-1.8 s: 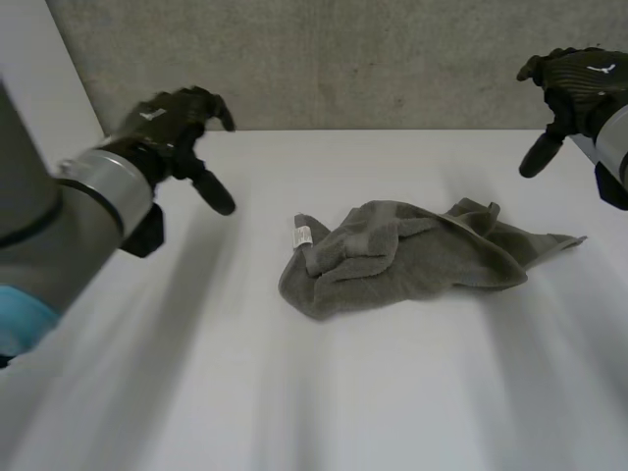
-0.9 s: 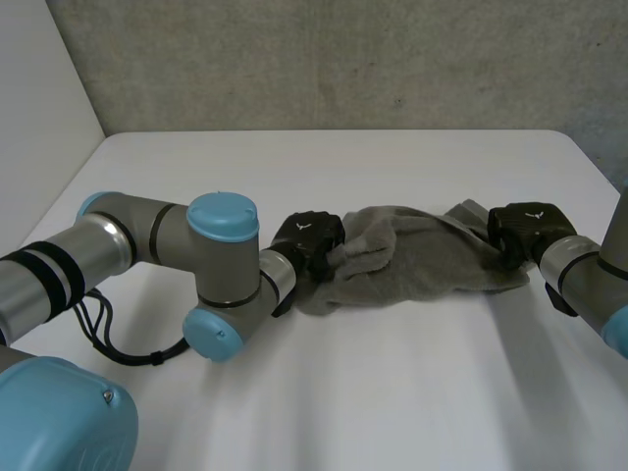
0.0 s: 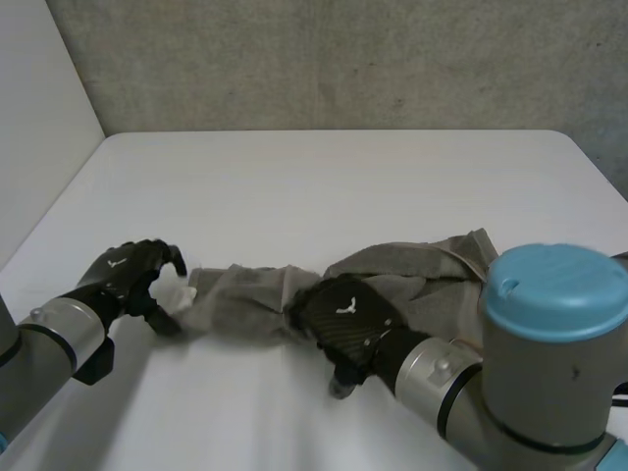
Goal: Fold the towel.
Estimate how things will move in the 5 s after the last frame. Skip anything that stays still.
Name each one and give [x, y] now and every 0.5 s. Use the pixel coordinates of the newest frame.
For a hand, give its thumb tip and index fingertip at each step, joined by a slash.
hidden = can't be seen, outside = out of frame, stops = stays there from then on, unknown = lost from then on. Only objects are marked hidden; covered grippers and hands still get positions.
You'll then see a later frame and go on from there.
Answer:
gray towel: [358, 299] [348, 307] [348, 309] [346, 309] [339, 307] [339, 307] [339, 307] [342, 308] stops
left robot hand: [174, 331]/[182, 274] [238, 273]/[258, 204] [286, 310]/[312, 268] [270, 307]/[283, 278] [227, 292]/[232, 267] [226, 291]/[232, 266] [226, 295]/[232, 270] [226, 298]/[232, 272] [227, 301]/[232, 273] stops
right robot hand: [339, 392]/[291, 322] [469, 358]/[431, 284] [480, 362]/[440, 289] [474, 392]/[428, 310] [478, 371]/[437, 293] [473, 361]/[436, 286] [472, 343]/[443, 284] [505, 349]/[471, 290] [539, 354]/[500, 296] [532, 363]/[490, 311] [527, 360]/[488, 314]

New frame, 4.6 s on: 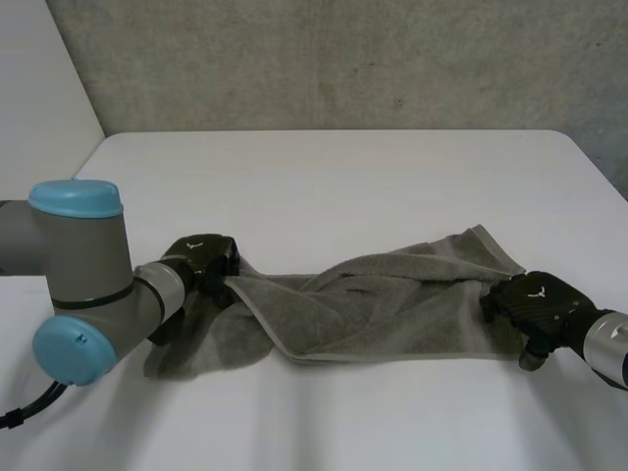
gray towel: [345, 310] [345, 310] [344, 308] [341, 308] [332, 179] [319, 204] [308, 220] [297, 235] [297, 245] stops
left robot hand: [228, 303]/[234, 275] [229, 305]/[235, 277] [229, 306]/[236, 278] [230, 307]/[237, 279] [137, 96]/[155, 67] [152, 158]/[163, 143] [148, 221]/[160, 204] [144, 284]/[157, 265] [171, 318]/[178, 260] [152, 335]/[165, 275] [155, 323]/[161, 275]
right robot hand: [529, 365]/[487, 314] [527, 358]/[488, 314] [515, 343]/[488, 311] [512, 327]/[489, 304] [587, 61]/[572, 29] [496, 102]/[468, 71] [487, 184]/[457, 154] [479, 265]/[446, 237] [503, 279]/[487, 258] [498, 289]/[482, 267] [496, 294]/[479, 273]

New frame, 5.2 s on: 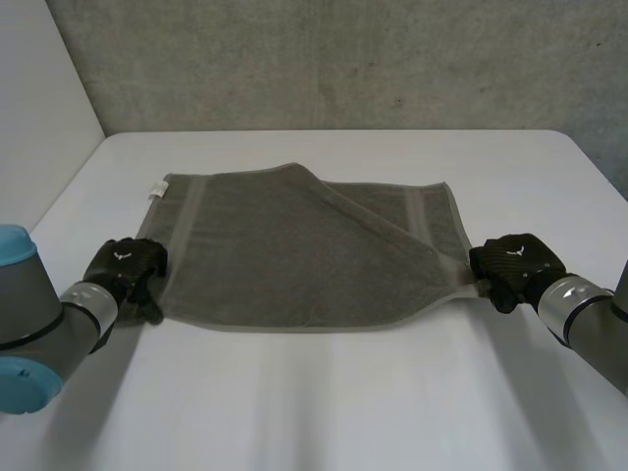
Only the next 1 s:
left robot hand: [156, 319]/[160, 276] [138, 293]/[148, 271] [118, 278]/[129, 251]
right robot hand: [496, 296]/[478, 275] [496, 293]/[478, 273] [513, 274]/[494, 251]

